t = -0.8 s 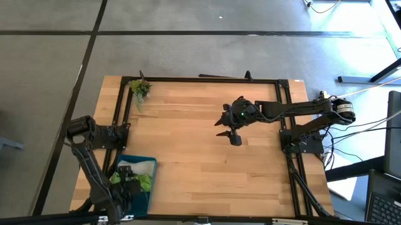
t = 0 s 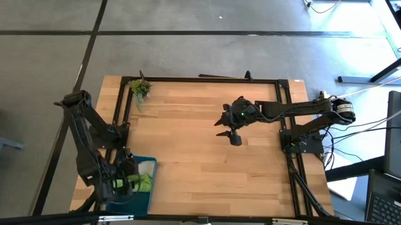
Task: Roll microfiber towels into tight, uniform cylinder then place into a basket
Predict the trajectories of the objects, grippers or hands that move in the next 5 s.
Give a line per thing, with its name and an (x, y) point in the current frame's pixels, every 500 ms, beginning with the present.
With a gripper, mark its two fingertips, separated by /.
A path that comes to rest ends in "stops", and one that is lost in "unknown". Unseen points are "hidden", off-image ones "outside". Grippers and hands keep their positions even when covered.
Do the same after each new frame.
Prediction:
robot's left gripper: (141, 164)/(143, 180) (127, 159)/(130, 174) (118, 158)/(120, 172) (112, 166)/(116, 181) (120, 160)/(124, 174) (138, 146)/(141, 162) (150, 143)/(150, 160) (161, 146)/(156, 162) (162, 138)/(160, 154) (157, 134)/(154, 149) (157, 133)/(155, 148)
robot's right gripper: (216, 135)/(215, 125) (216, 135)/(214, 125) (216, 135)/(214, 125) (216, 135)/(214, 125) (216, 135)/(214, 125) (215, 134)/(213, 125) (219, 139)/(215, 130) (239, 145)/(234, 134) (253, 151)/(248, 141) (262, 150)/(257, 139) (254, 148)/(251, 138)

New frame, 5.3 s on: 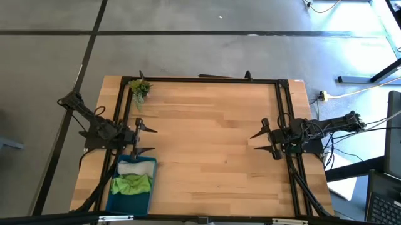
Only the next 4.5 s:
robot's left gripper: (157, 133)/(155, 148) (158, 133)/(155, 148) (157, 130)/(156, 145) (157, 131)/(156, 145) (156, 126)/(157, 135) (156, 127)/(156, 128) stops
robot's right gripper: (253, 149)/(250, 138) (253, 147)/(250, 137) (250, 139)/(249, 133) stops

